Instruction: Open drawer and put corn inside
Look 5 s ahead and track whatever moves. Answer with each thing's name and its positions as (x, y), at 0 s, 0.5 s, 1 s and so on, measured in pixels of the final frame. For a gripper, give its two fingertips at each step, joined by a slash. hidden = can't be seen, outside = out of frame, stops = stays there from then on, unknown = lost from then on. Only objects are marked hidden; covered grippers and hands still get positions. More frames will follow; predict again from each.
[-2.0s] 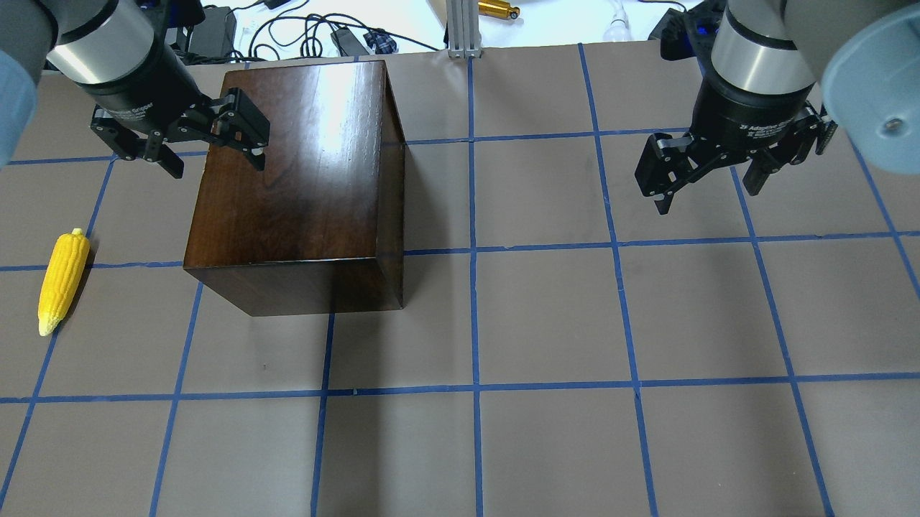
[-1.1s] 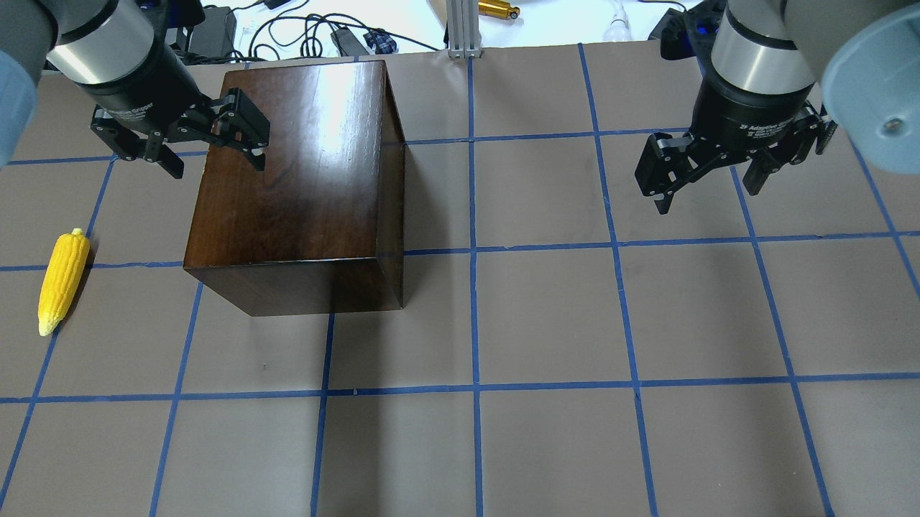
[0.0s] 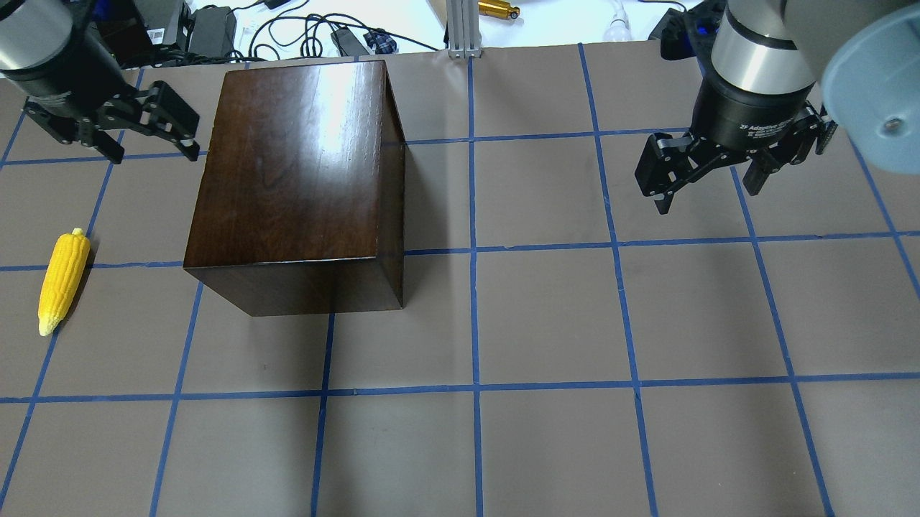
robot's left gripper: (123, 158)/(193, 155) (39, 171)/(102, 167) (19, 191)/(76, 185) (76, 192)/(119, 180) (116, 191)/(151, 174) (150, 189)/(180, 171) (169, 188)/(199, 172) (179, 191)/(209, 176) (186, 196)/(215, 180) (188, 200)/(217, 184) (179, 203)/(209, 188)

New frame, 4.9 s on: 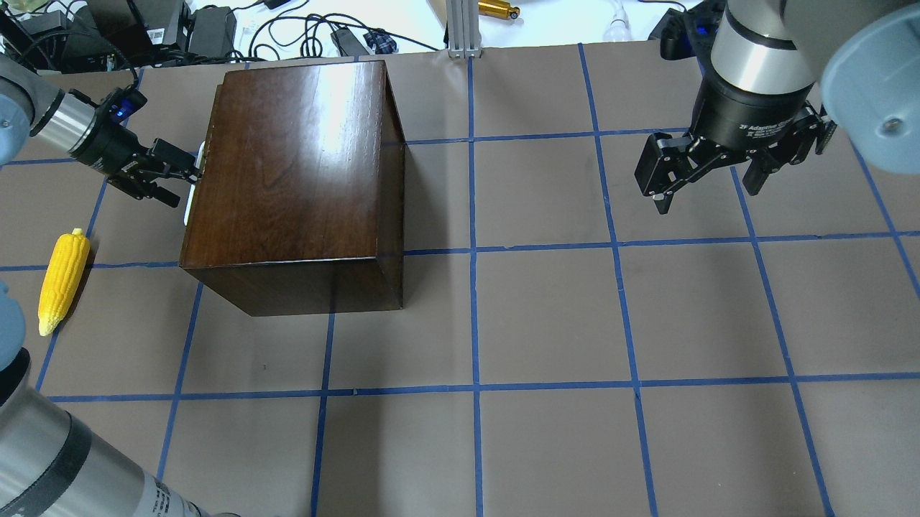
wooden drawer with metal handle: (275, 182) (269, 184) (259, 185) (249, 186) (237, 188) (229, 188) (220, 190) (214, 191) stops
robot's left gripper: (181, 202)/(210, 187) (173, 204)/(204, 190) (163, 207)/(194, 192) (149, 212)/(181, 198) (138, 214)/(170, 199) (128, 216)/(160, 200) (117, 220)/(149, 204) (109, 222)/(142, 206) (99, 217)/(133, 201) (58, 205)/(100, 193) outside/(43, 198)

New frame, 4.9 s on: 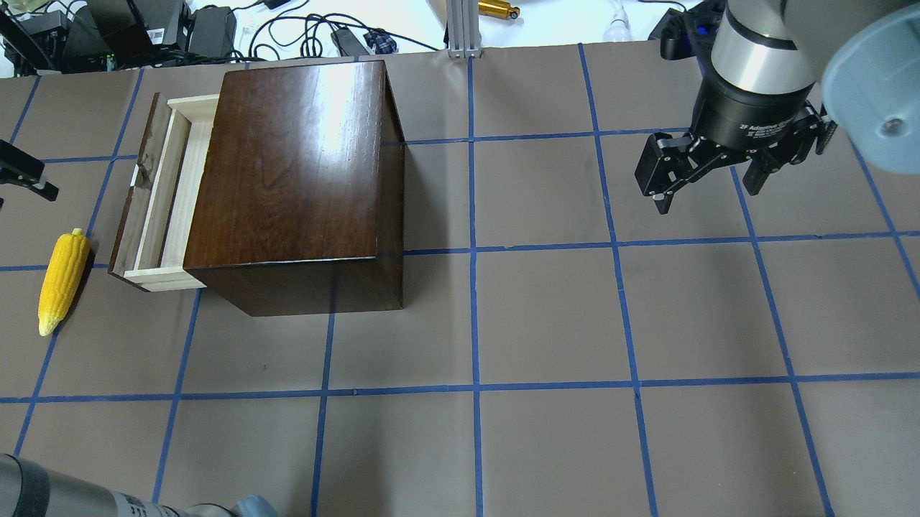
yellow corn cob: (63, 280) (63, 280) (63, 280) (63, 280) (63, 280) (63, 280) (53, 280) (30, 239) (6, 197) (64, 173) (117, 182)
robot's left gripper: (2, 206)/(53, 196) outside/(23, 214) (4, 234)/(53, 231) (35, 250)/(80, 249) (53, 263)/(96, 261) (58, 266)/(94, 265) (59, 265)/(79, 265) (22, 242)/(44, 243) (11, 203)/(28, 204) (99, 165)/(102, 165) (155, 178)/(158, 178)

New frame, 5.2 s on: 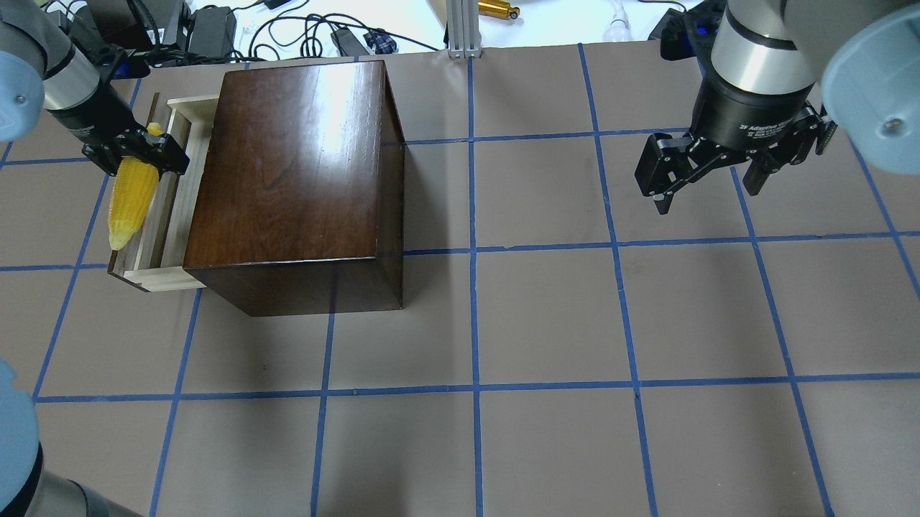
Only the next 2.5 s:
yellow corn cob: (134, 190) (153, 195) (178, 203) stops
robot's left gripper: (165, 183)/(168, 183) (154, 179)/(183, 177) (125, 160)/(179, 159) (87, 157)/(151, 156) (109, 158)/(180, 159) (164, 162)/(240, 166)

